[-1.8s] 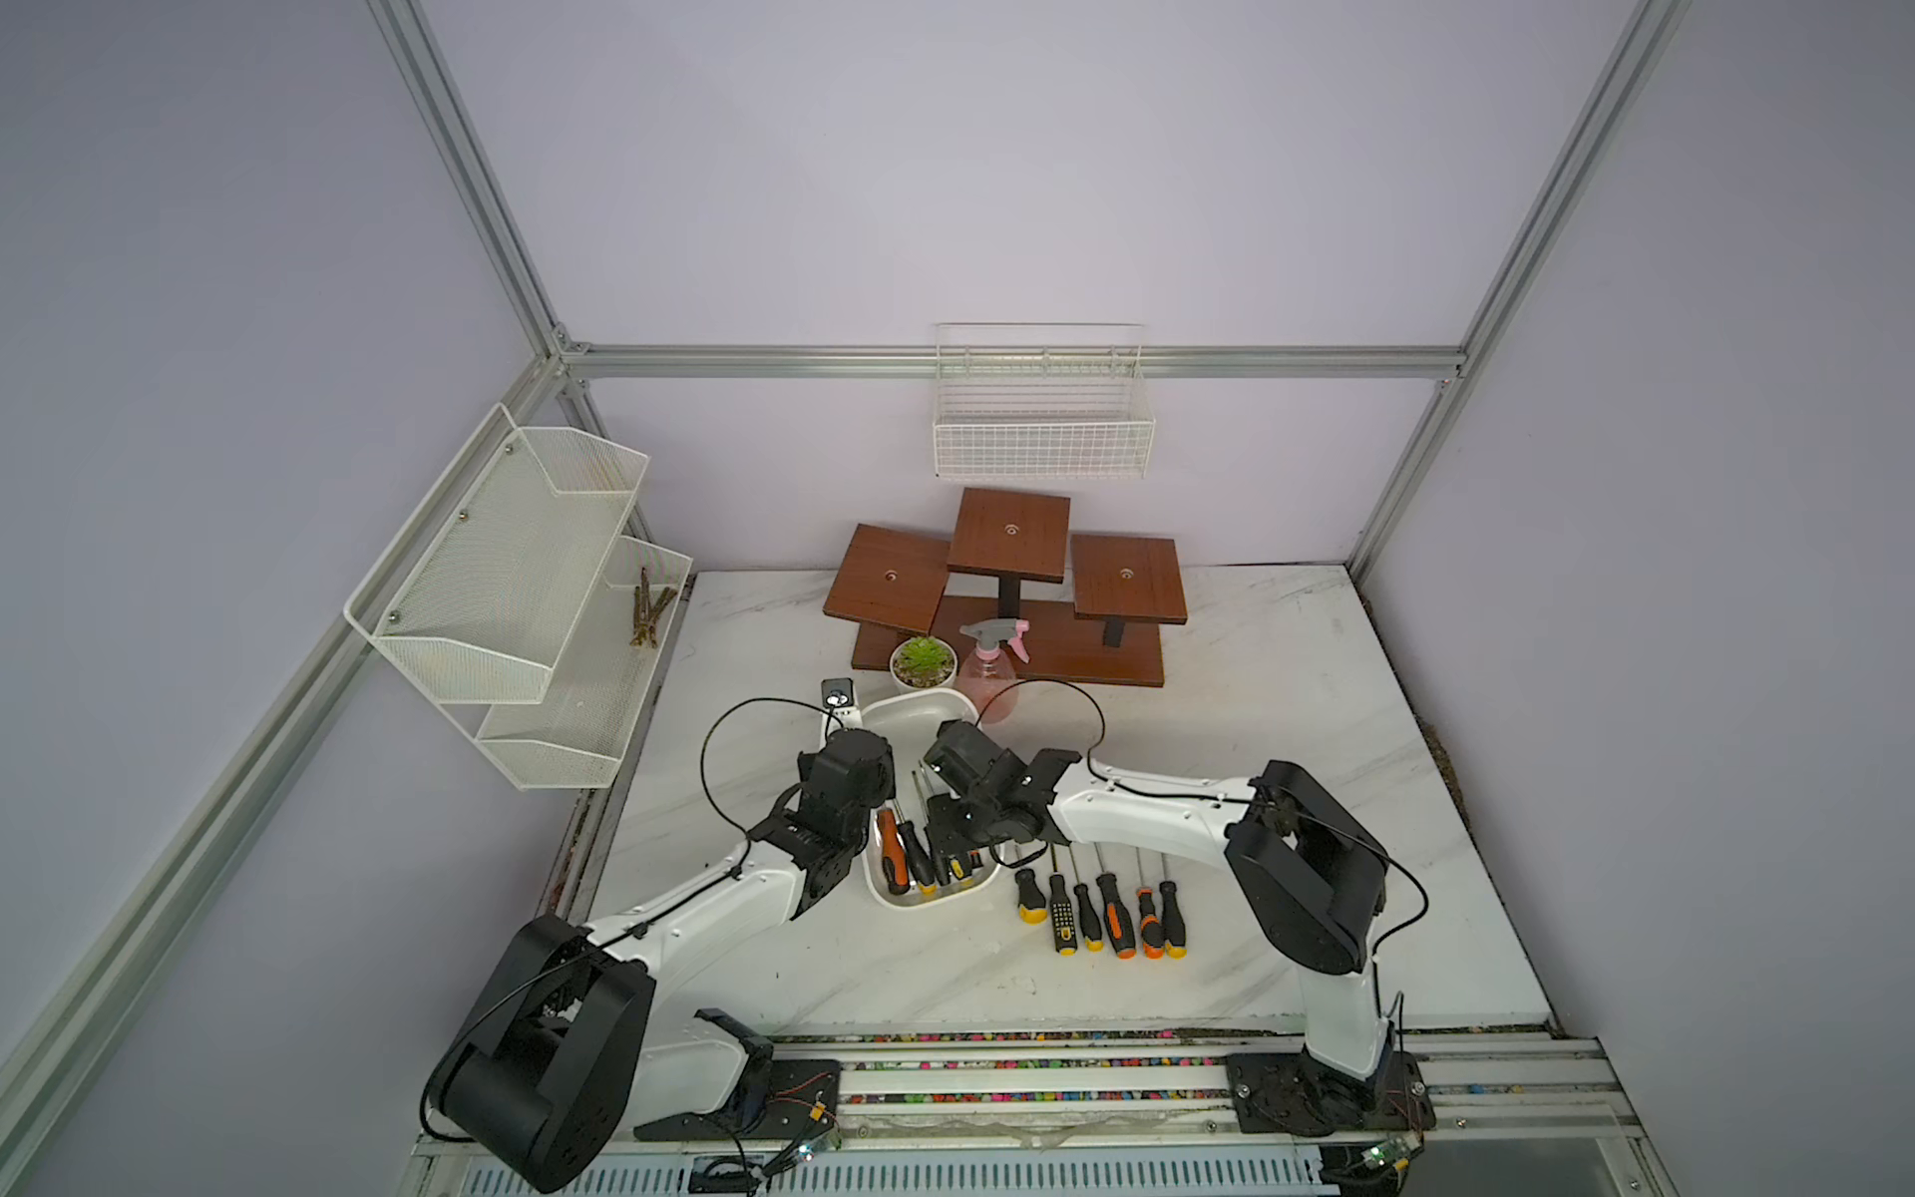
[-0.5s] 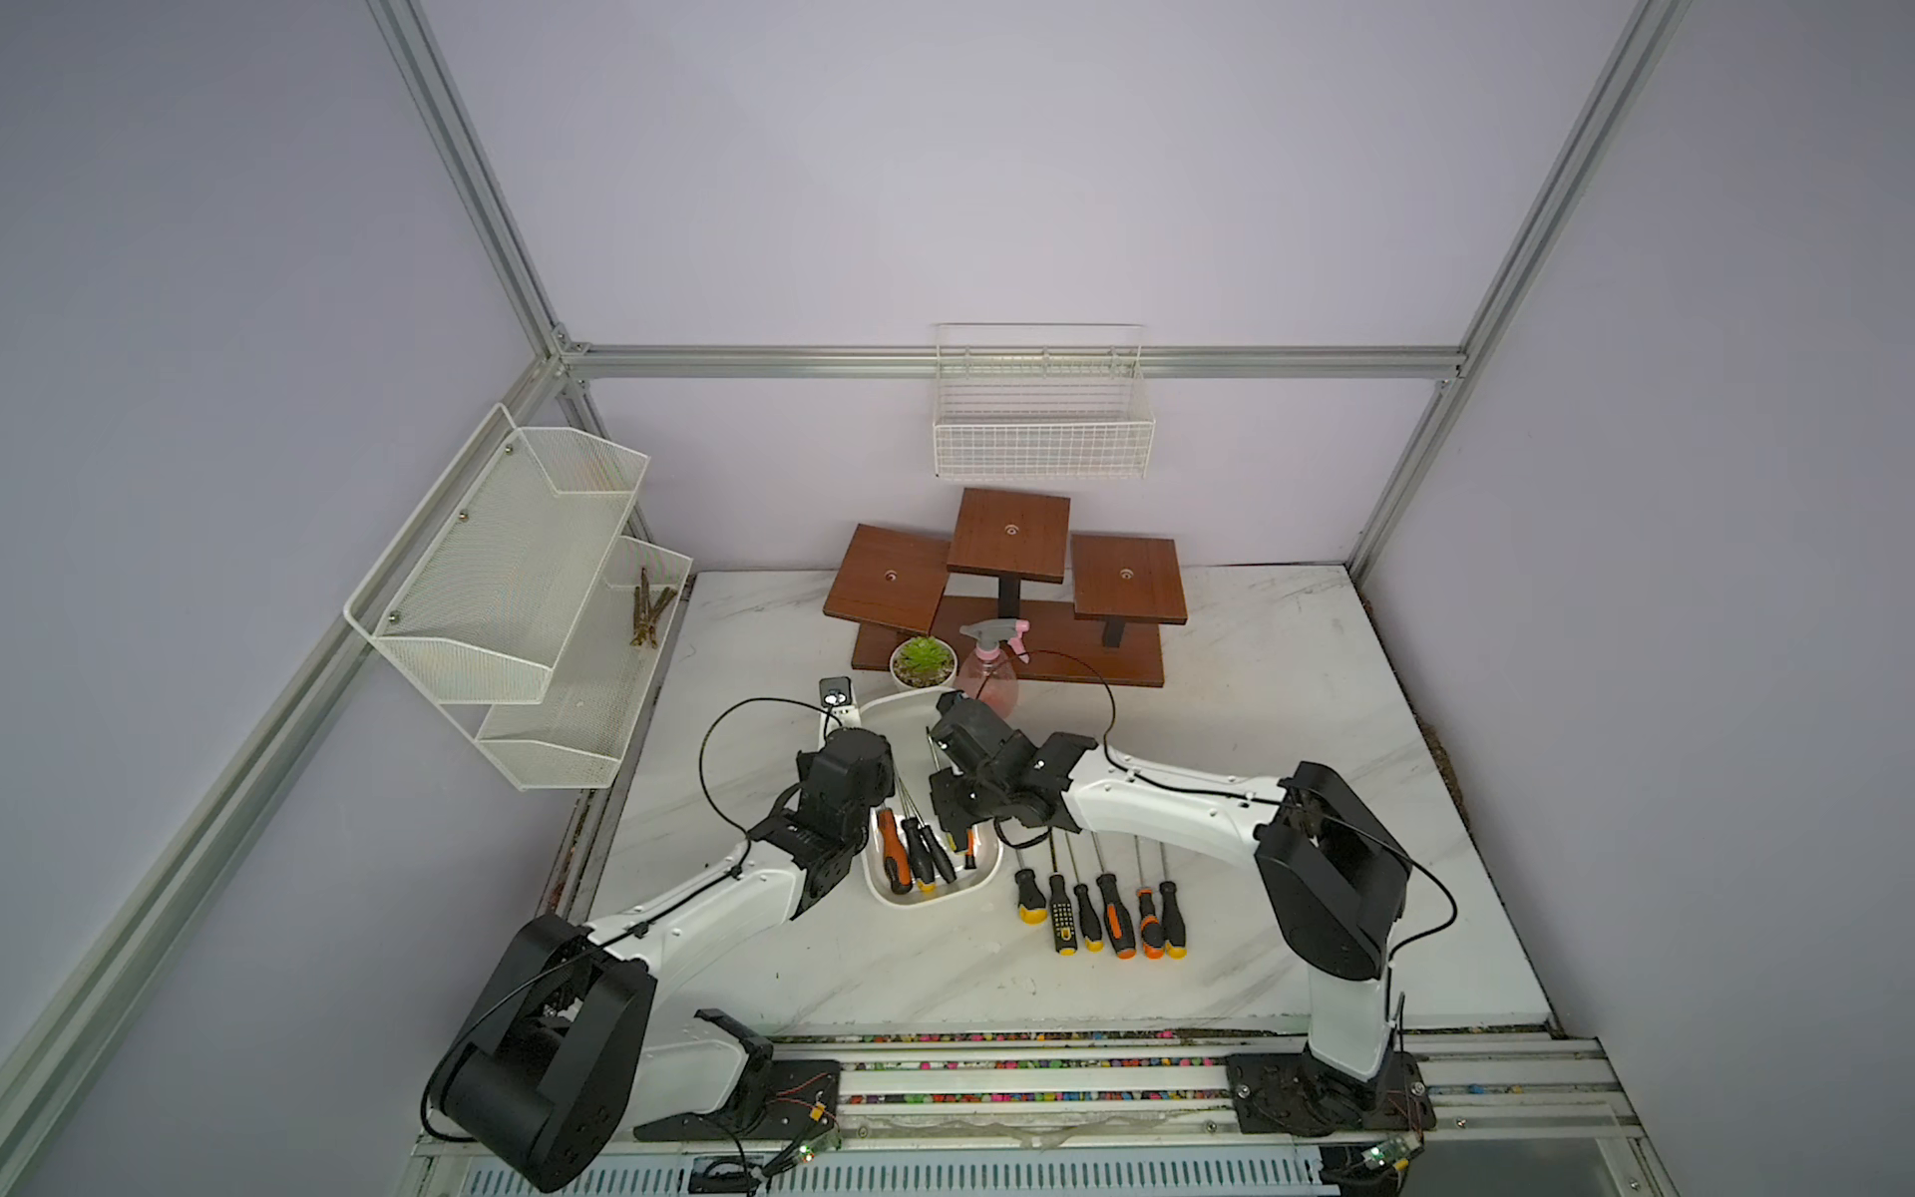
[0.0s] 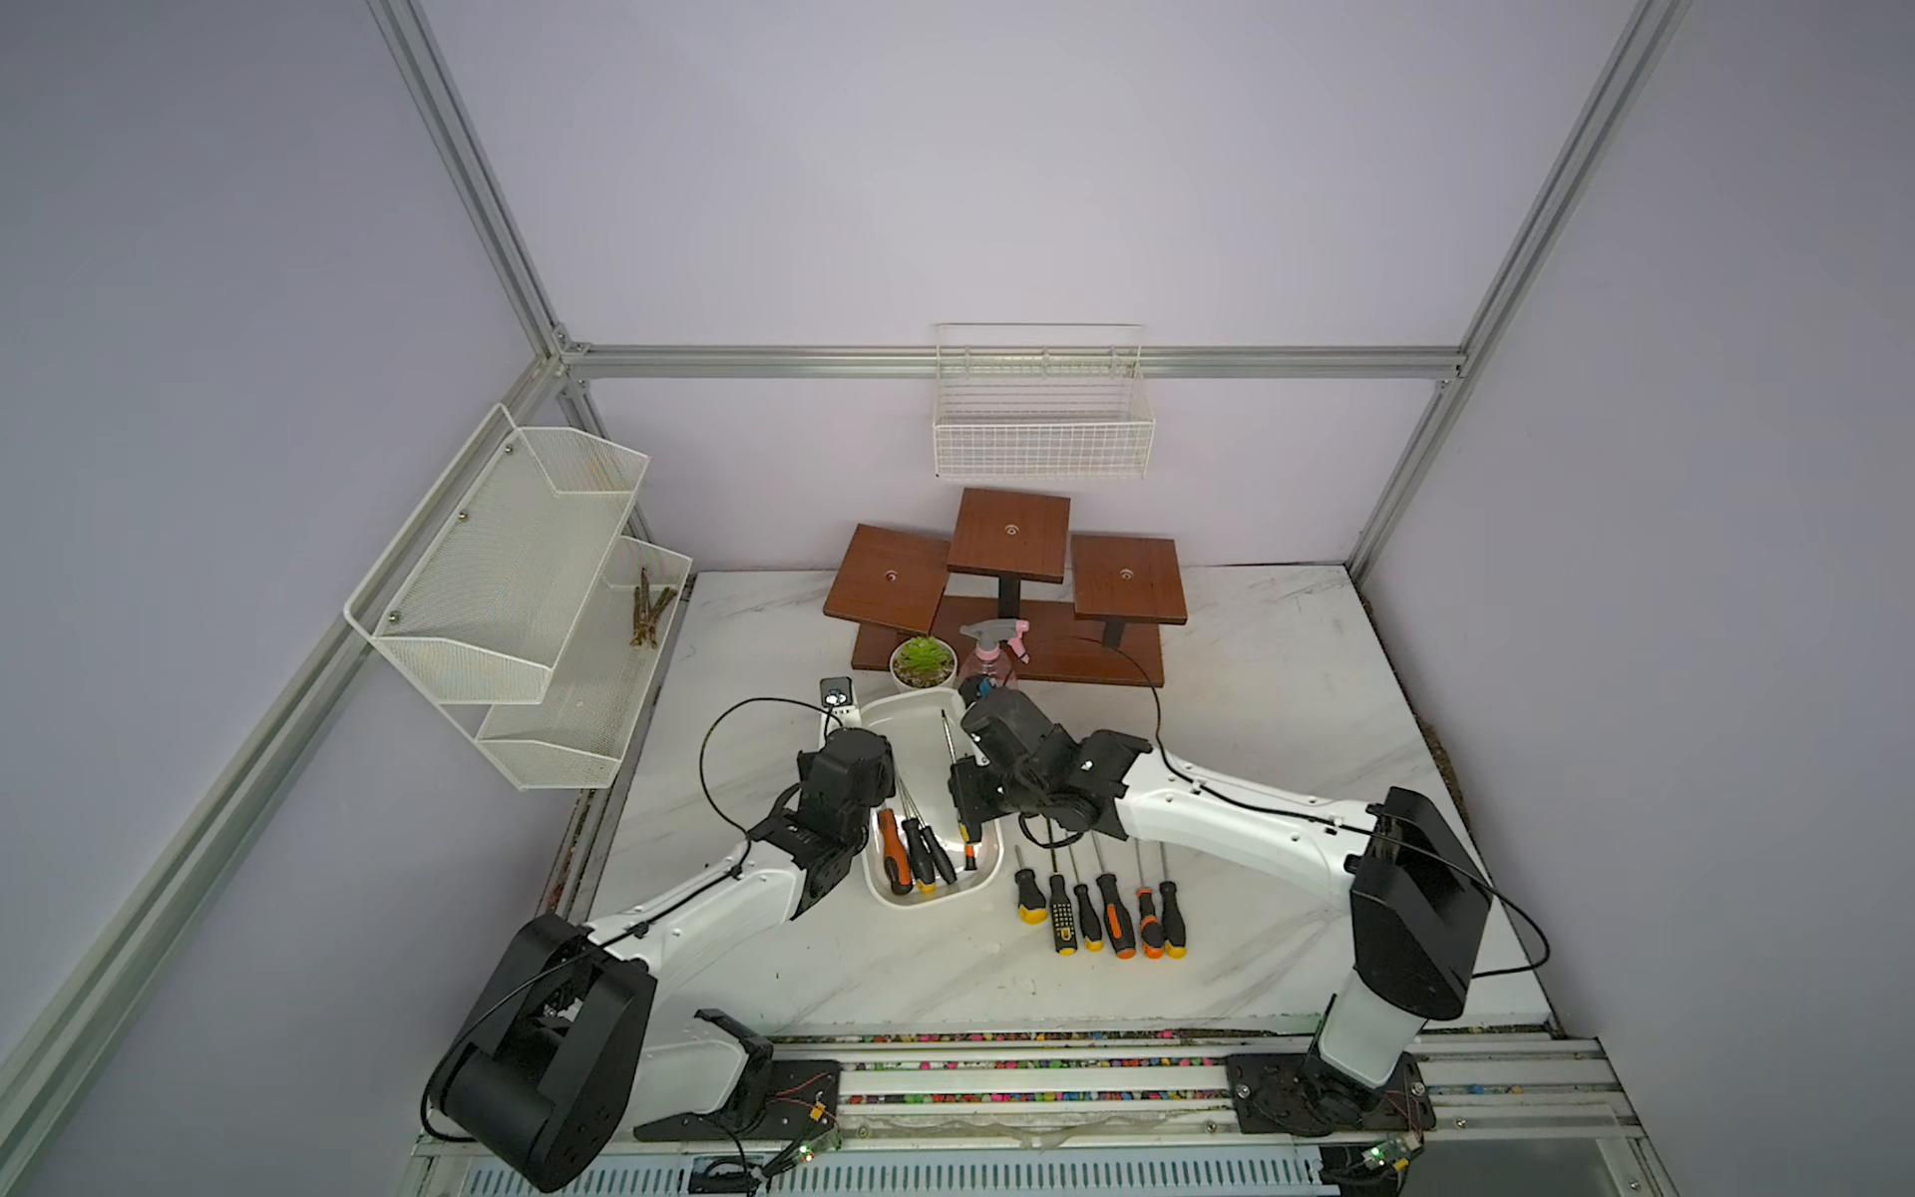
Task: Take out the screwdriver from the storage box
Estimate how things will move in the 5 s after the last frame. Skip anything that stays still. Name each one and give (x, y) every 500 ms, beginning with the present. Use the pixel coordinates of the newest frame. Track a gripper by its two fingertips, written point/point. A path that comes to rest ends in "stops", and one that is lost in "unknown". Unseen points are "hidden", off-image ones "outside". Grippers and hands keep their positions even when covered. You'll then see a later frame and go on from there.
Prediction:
black screwdriver with yellow cap: (961, 778) (1050, 796) (1137, 841) (1181, 873) (1187, 892) stops
robot's right gripper: (951, 786)/(960, 784) (1039, 809)/(1049, 806) (1132, 852)/(1143, 851) (1179, 877)/(1190, 877) (1180, 889)/(1191, 889) (1190, 899)/(1201, 899) (1192, 896)/(1203, 897) (1191, 895)/(1201, 897) (1189, 895)/(1203, 897) (1177, 880)/(1197, 884) (1167, 834)/(1194, 839)

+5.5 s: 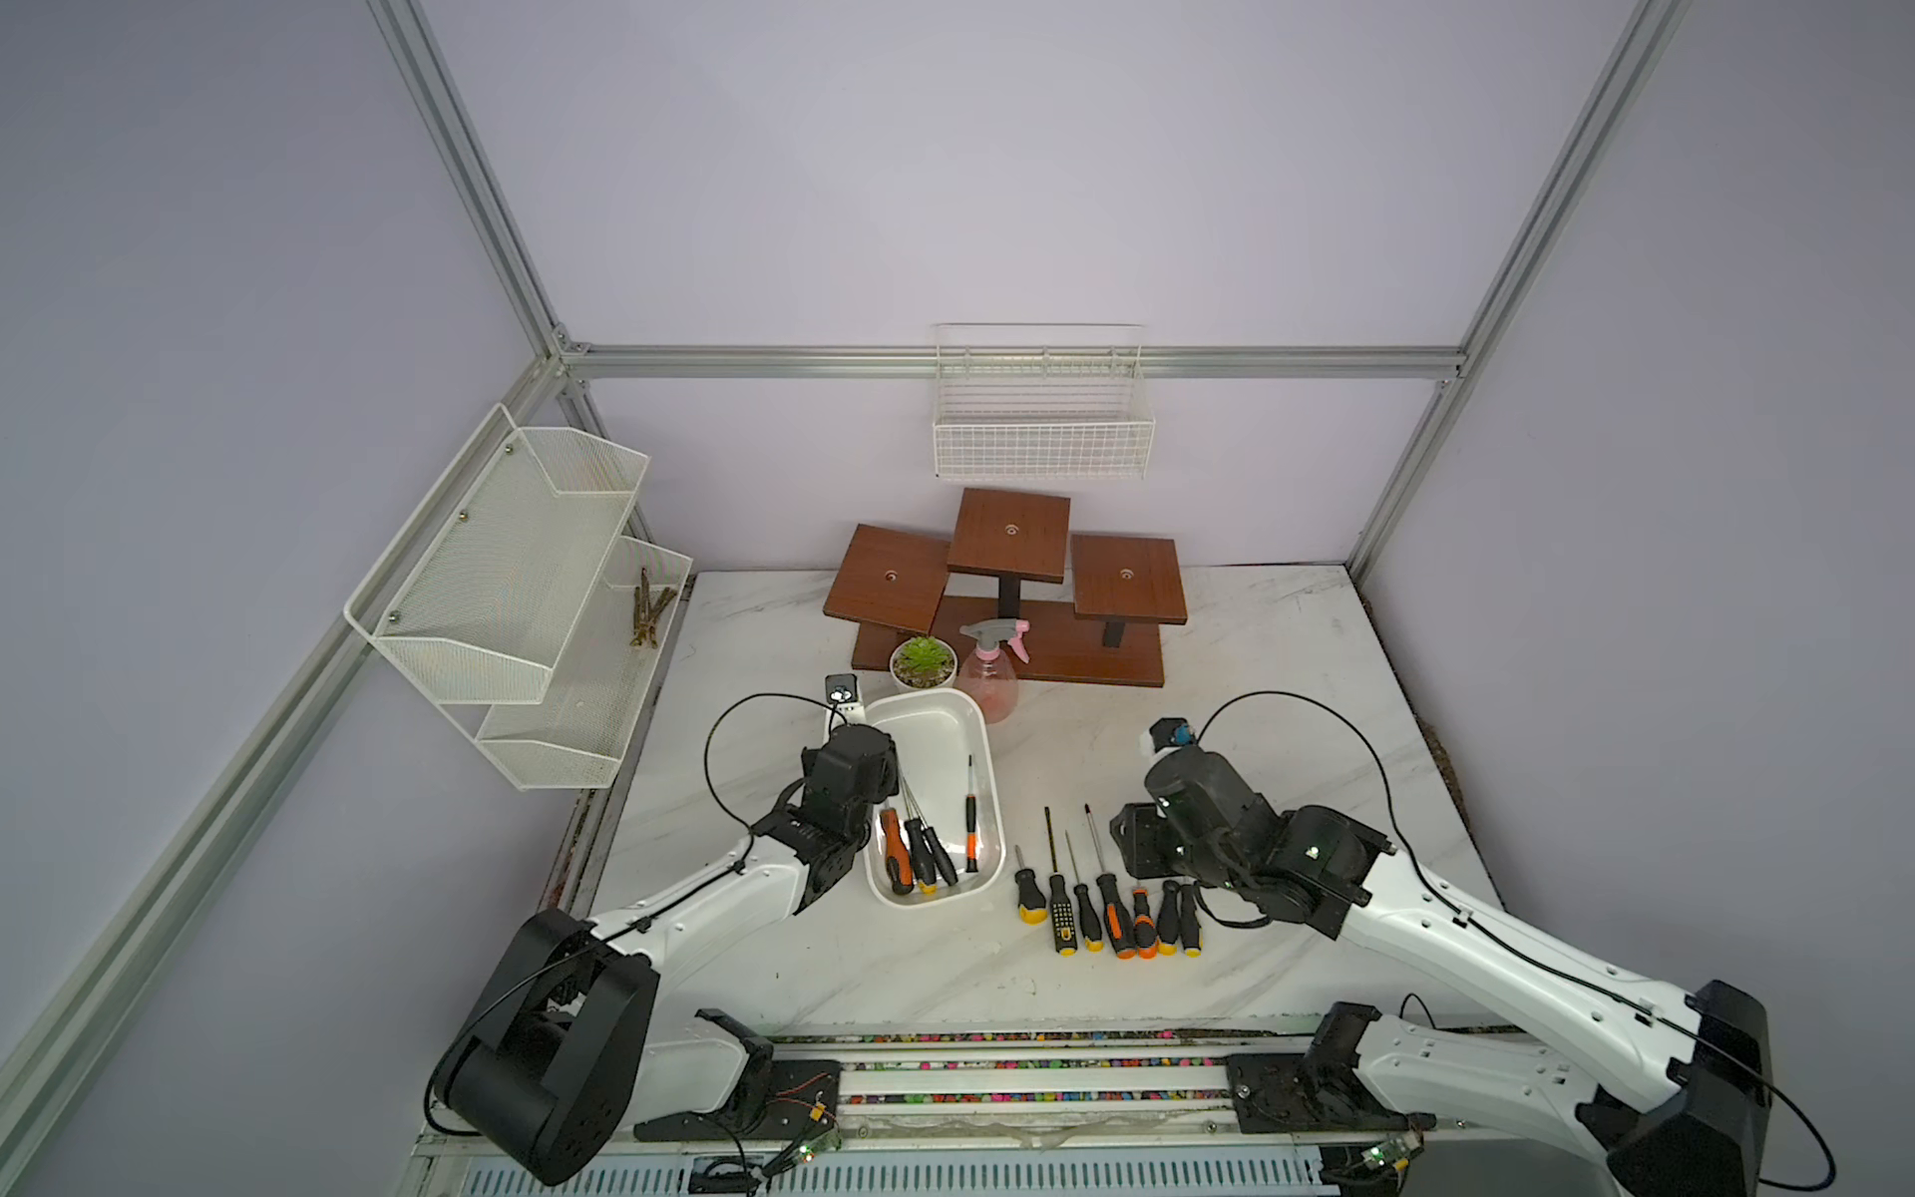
robot's right gripper: (1112, 826)/(1140, 824) (989, 815)/(1017, 808) (942, 837)/(969, 829) (945, 821)/(974, 816) (946, 801)/(974, 800) (935, 804)/(962, 803) (933, 818)/(959, 814) (933, 839)/(959, 832) (928, 863)/(953, 852) (924, 852)/(949, 842) (925, 846)/(948, 836)

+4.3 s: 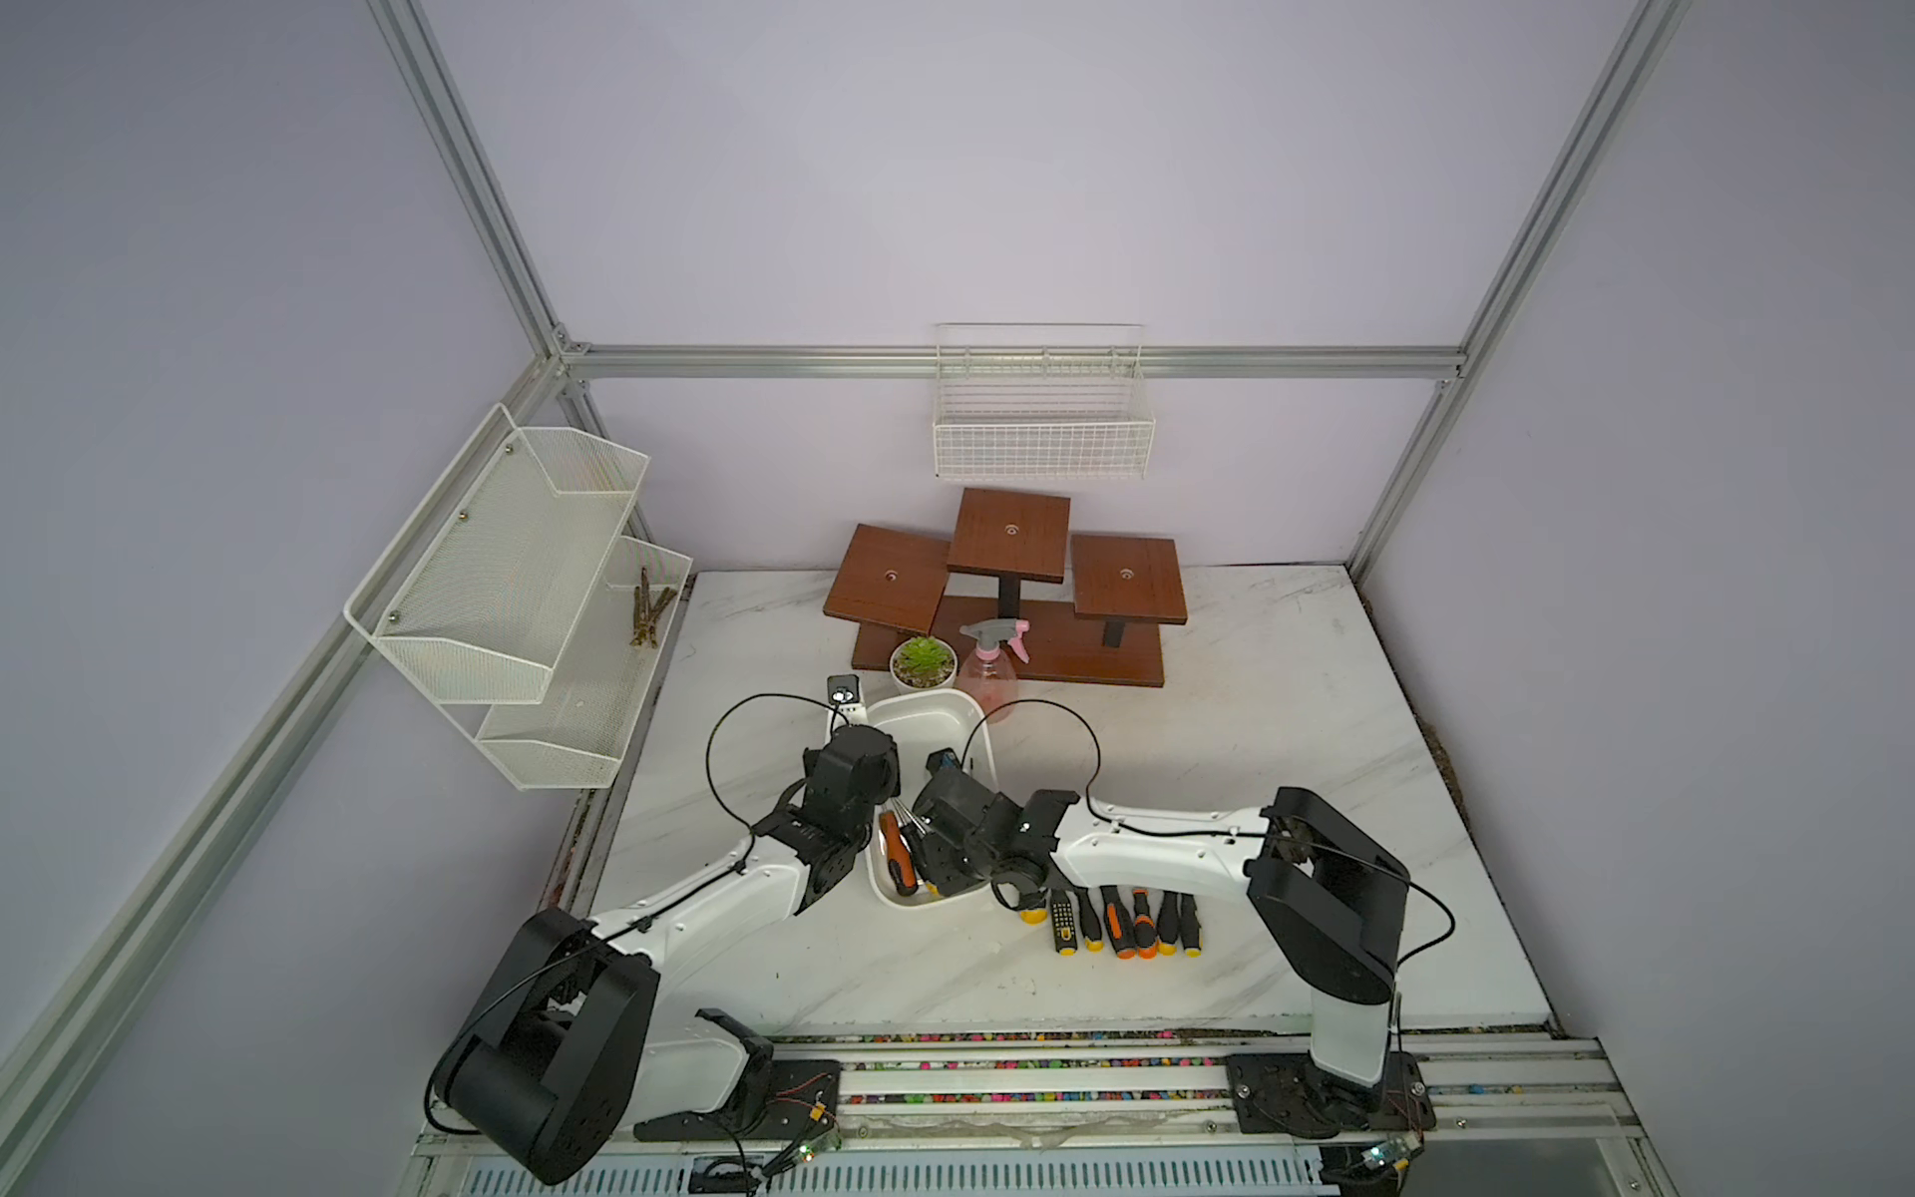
black screwdriver: hidden hidden (934, 835) (943, 821) (952, 808) (1037, 824) (1152, 854) (1195, 884) (1203, 895) stops
robot's right gripper: (930, 860)/(956, 849) (925, 849)/(950, 839) (932, 839)/(942, 835) (940, 834)/(949, 830) (929, 807)/(938, 803) (1015, 822)/(1024, 818) (1148, 854)/(1159, 853) (1196, 877)/(1207, 878) (1210, 900)/(1221, 901) stops

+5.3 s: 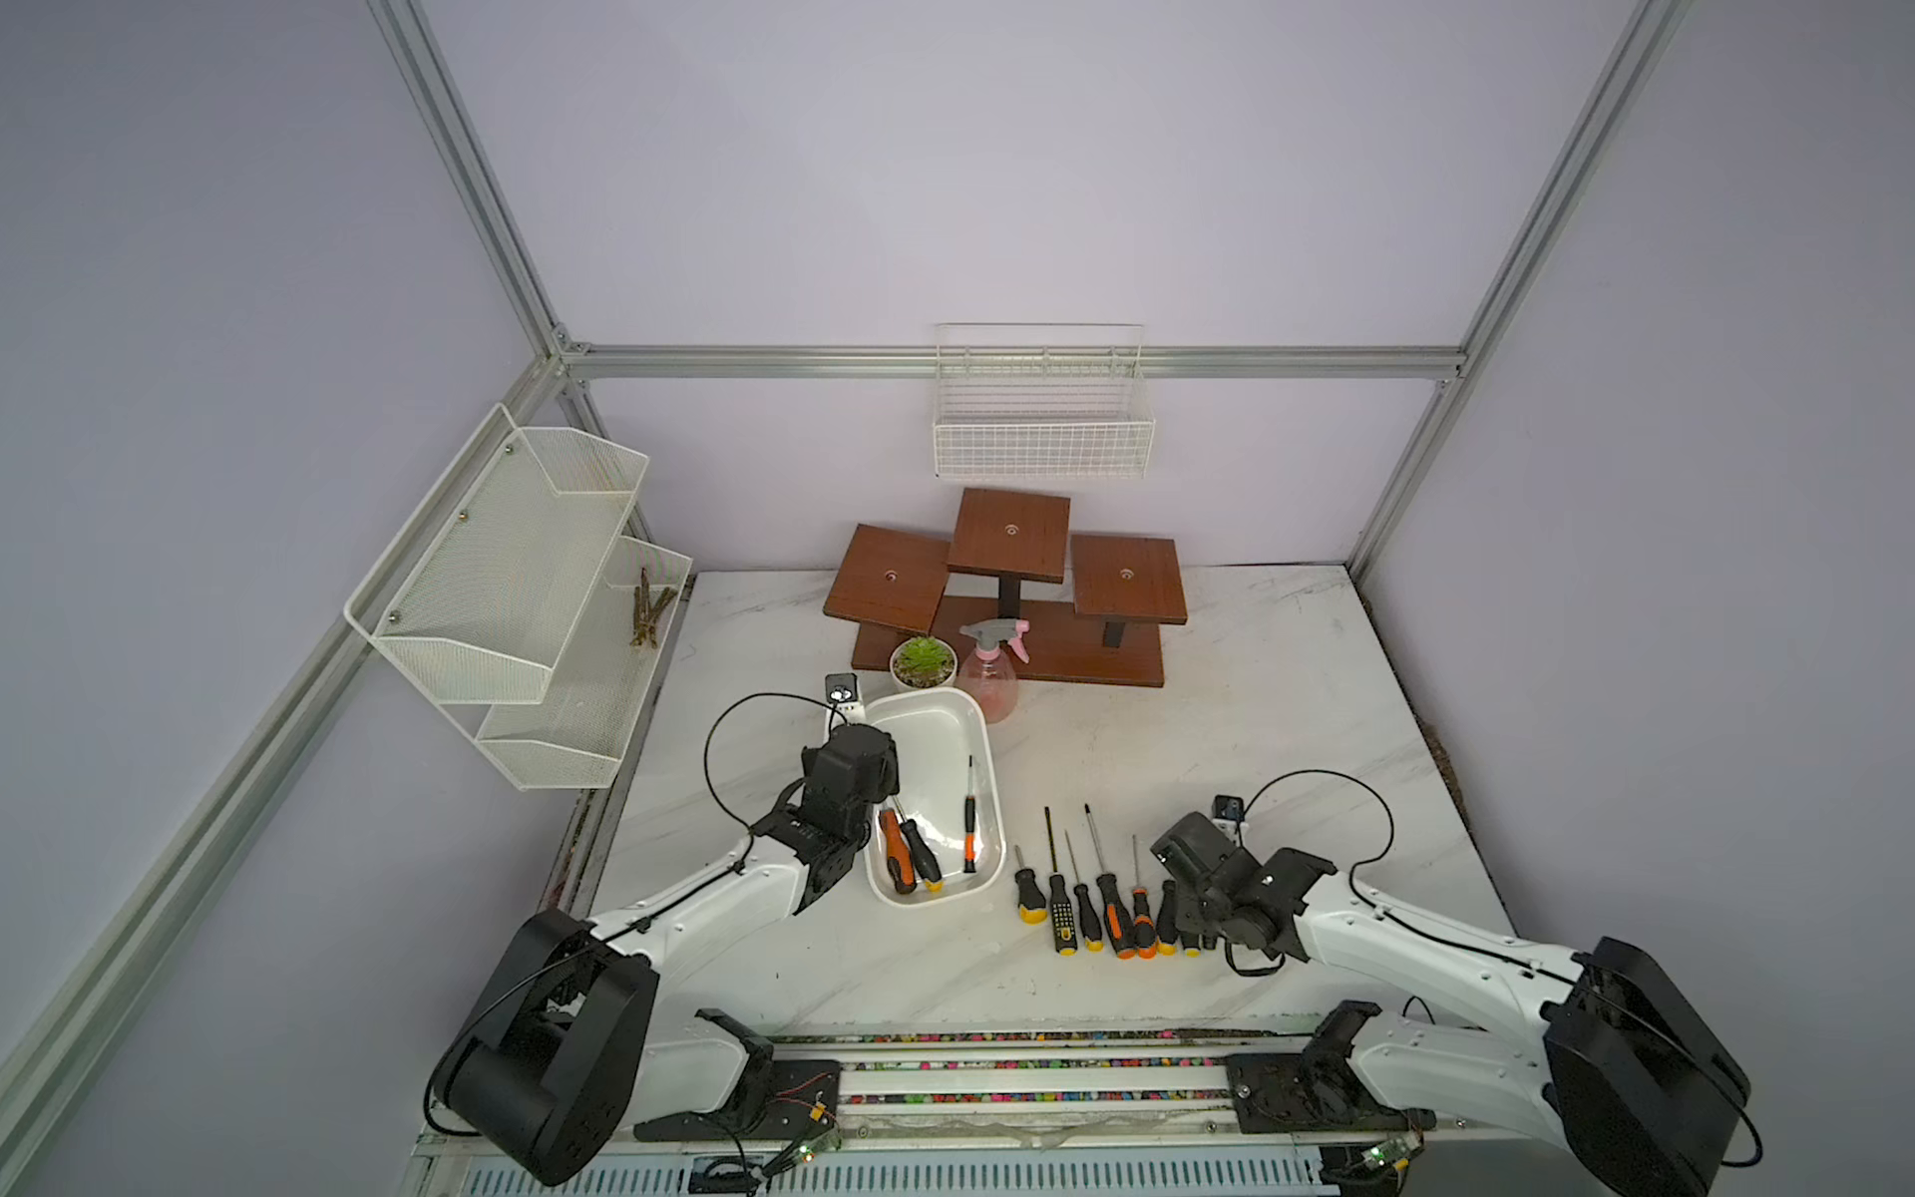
long black and yellow screwdriver: (913, 832) (913, 832) (913, 832) (913, 832) (913, 832) (913, 832) (913, 832) (917, 830) (935, 810) (989, 803) (1100, 827)
robot's right gripper: (1204, 899)/(1214, 901) (1201, 900)/(1216, 902) (1199, 895)/(1215, 898) (1119, 842)/(1143, 842) (964, 833)/(997, 823) (910, 841)/(941, 828) (906, 845)/(936, 833) (912, 835)/(921, 831) (931, 830)/(941, 826) (950, 806)/(960, 803) (1094, 838)/(1105, 837)

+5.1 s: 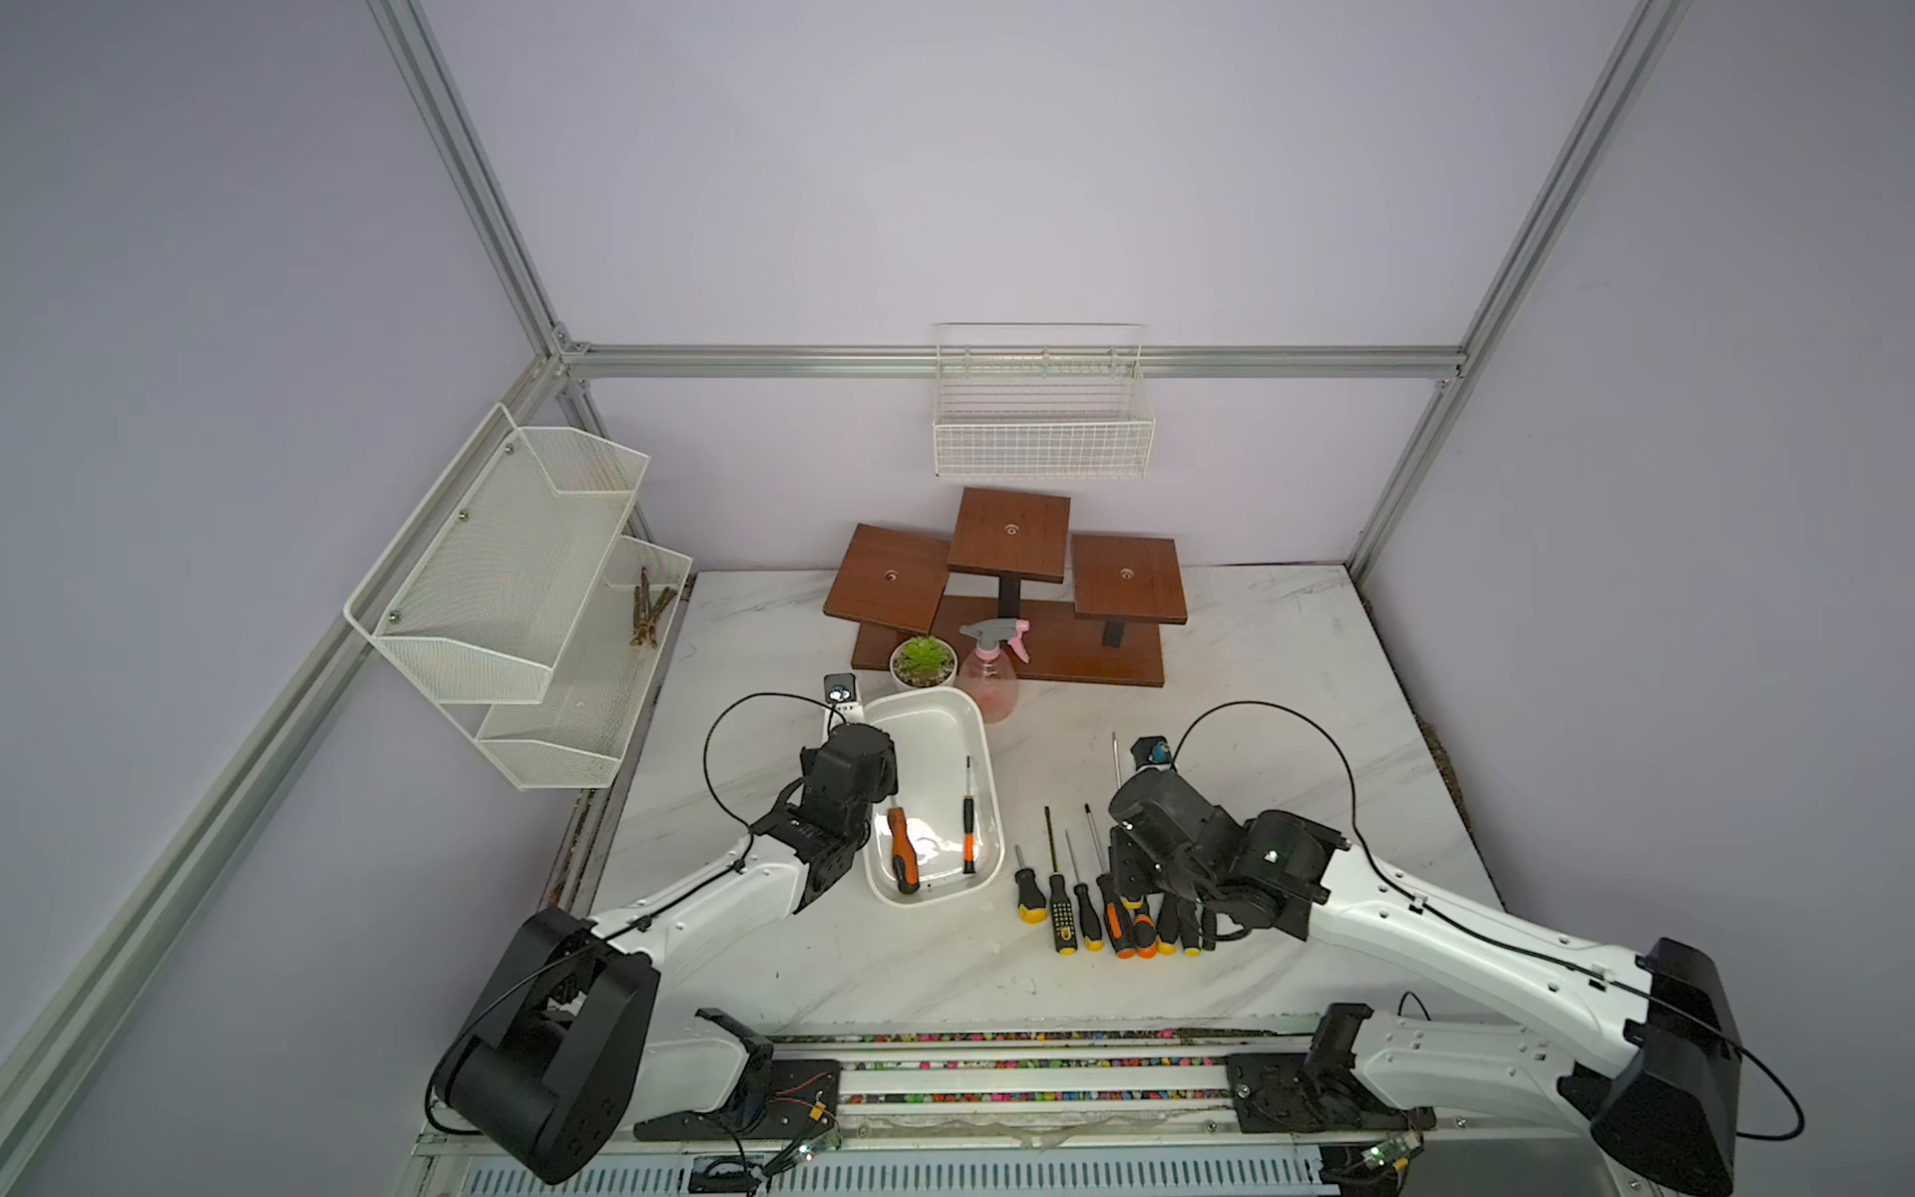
long black and yellow screwdriver: (1128, 835) (1197, 853) (1212, 865) (1221, 886) stops
robot's right gripper: (1117, 845)/(1129, 844) (1189, 860)/(1202, 860) (1211, 871)/(1224, 873) (1220, 895)/(1233, 897) (1224, 898)/(1236, 900) (1226, 894)/(1238, 897) (1221, 892)/(1240, 896) (1216, 888)/(1241, 894) (1099, 831)/(1126, 830) (948, 823)/(974, 819) (953, 810)/(978, 809)

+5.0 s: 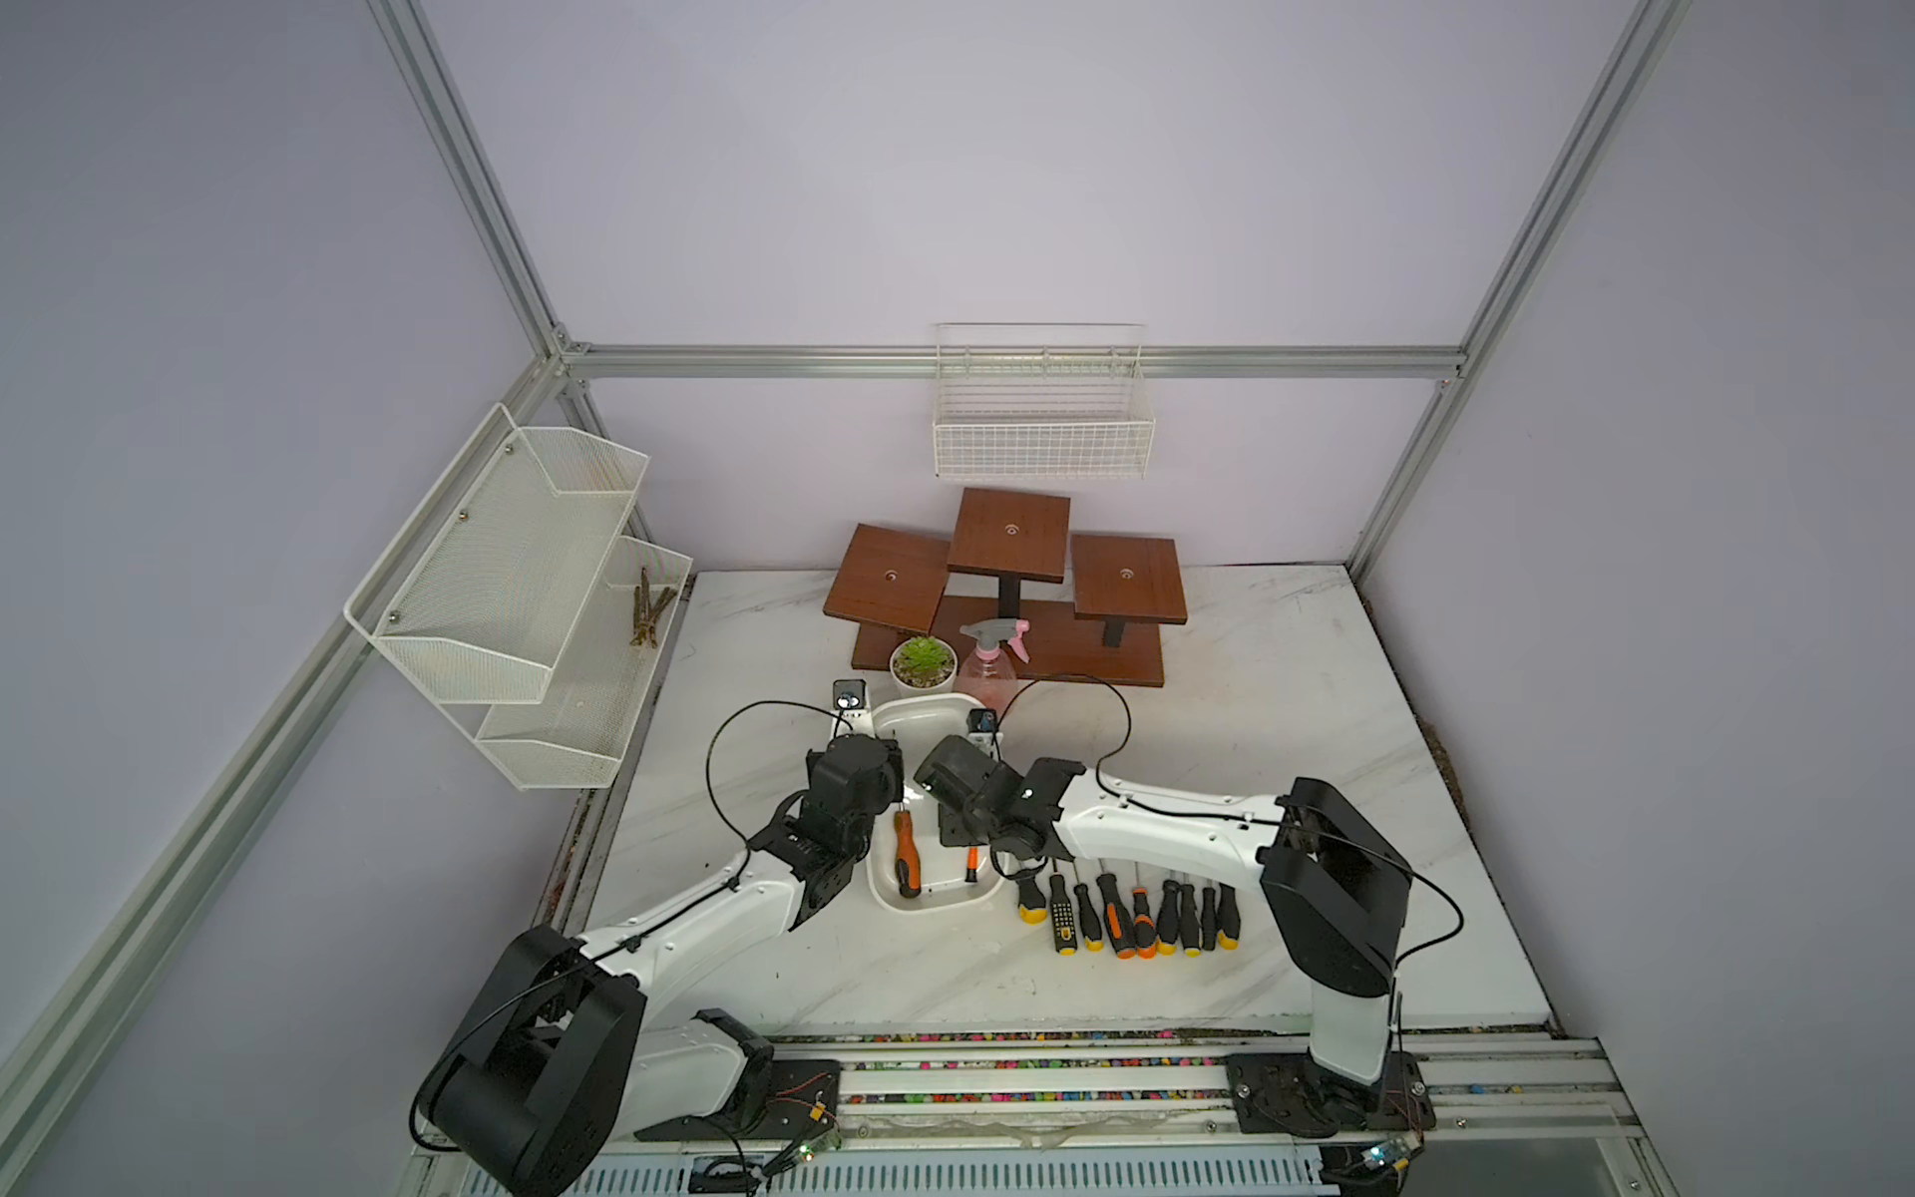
robot's right gripper: (953, 810)/(978, 809) (946, 808)/(971, 809) (959, 816)/(985, 816) (966, 836)/(986, 836) (970, 825)/(976, 824) (984, 817)/(991, 816) (1025, 833)/(1032, 832) (1127, 872)/(1135, 871) (1215, 894)/(1223, 894) (1239, 905)/(1247, 906) (1243, 913)/(1251, 914)

